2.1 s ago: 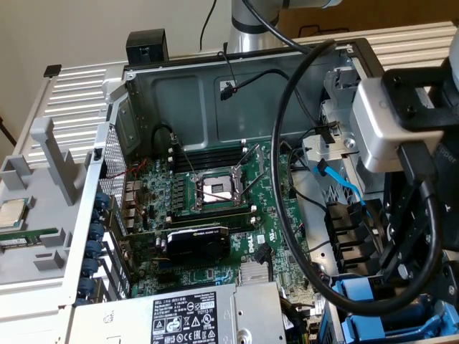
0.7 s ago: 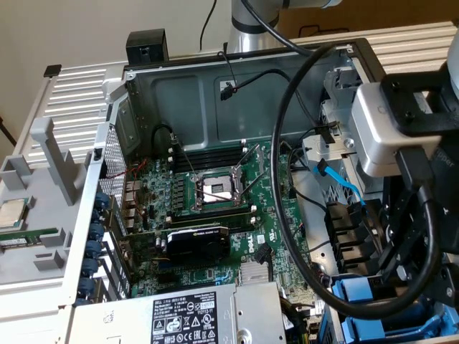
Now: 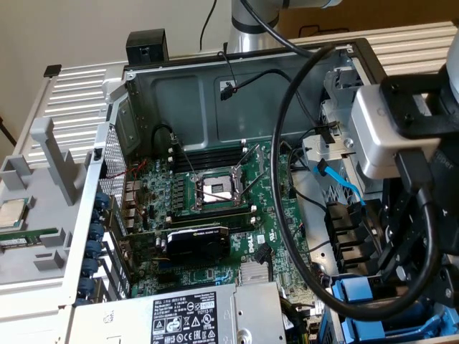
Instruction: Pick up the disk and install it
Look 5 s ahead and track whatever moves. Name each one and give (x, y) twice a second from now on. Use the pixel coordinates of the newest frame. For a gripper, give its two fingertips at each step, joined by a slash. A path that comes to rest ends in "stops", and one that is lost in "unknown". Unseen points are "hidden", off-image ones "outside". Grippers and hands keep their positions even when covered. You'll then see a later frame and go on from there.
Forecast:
black robot gripper: (371, 282)/(376, 308) (371, 283)/(376, 309) (371, 283)/(376, 309) (371, 283)/(376, 309) (371, 283)/(376, 309) (371, 283)/(376, 309) (370, 284)/(375, 310) (371, 283)/(376, 308) (372, 279)/(377, 305) (377, 265)/(382, 292) (382, 250)/(388, 278)

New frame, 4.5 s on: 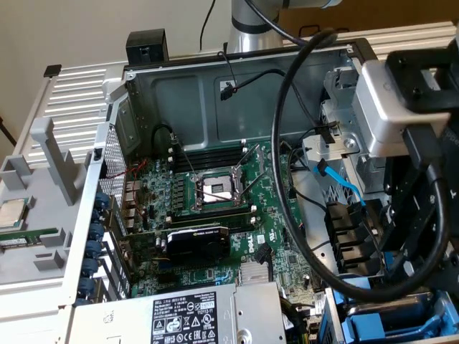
black robot gripper: (377, 265)/(382, 292) (382, 250)/(388, 278) (386, 241)/(393, 269) (389, 240)/(396, 268) (392, 239)/(399, 268) (395, 239)/(402, 267) (396, 239)/(403, 267) (399, 234)/(407, 262) (401, 231)/(410, 259) stops

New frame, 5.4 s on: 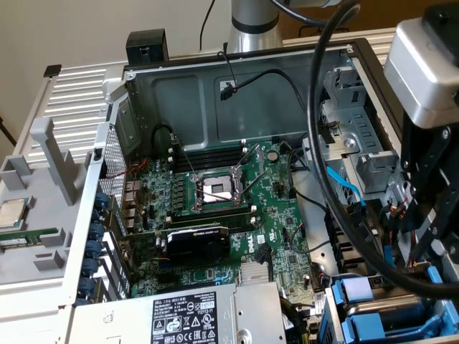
black robot gripper: (400, 231)/(413, 262) (399, 233)/(415, 262) (397, 235)/(416, 263) (395, 237)/(416, 264) (395, 240)/(417, 266) (395, 243)/(419, 267) (395, 245)/(420, 268) (395, 248)/(422, 269) (396, 252)/(423, 270) (397, 256)/(424, 271) (398, 259)/(426, 273)

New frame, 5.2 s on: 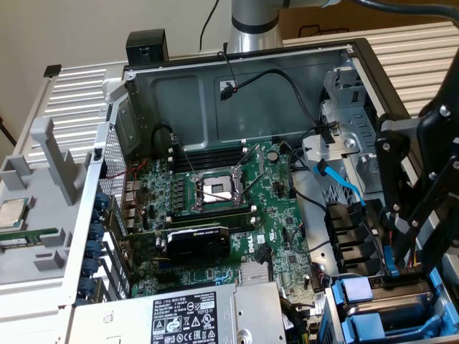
black robot gripper: (398, 261)/(426, 273) (400, 264)/(430, 272) (402, 264)/(432, 271) (404, 264)/(432, 269) (406, 263)/(433, 267) (408, 262)/(434, 266) stops

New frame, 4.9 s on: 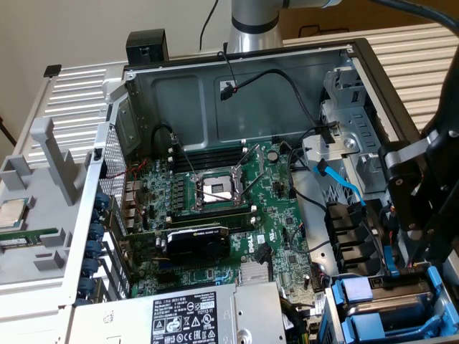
black robot gripper: (411, 262)/(434, 264) (411, 262)/(434, 264) (410, 263)/(433, 264) (410, 263)/(432, 264) (410, 263)/(431, 264) (412, 263)/(429, 264) (415, 263)/(425, 264) (413, 264)/(421, 265) (411, 264)/(419, 266) (408, 266)/(416, 267) (404, 268)/(412, 270)

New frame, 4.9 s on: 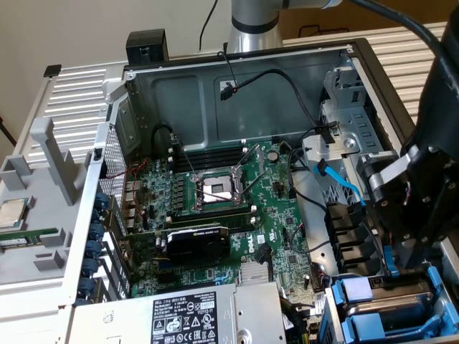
black robot gripper: (405, 268)/(413, 269) (402, 270)/(410, 272) (399, 273)/(406, 274) (396, 277)/(404, 278) (395, 278)/(403, 279) (394, 279)/(402, 281) stops

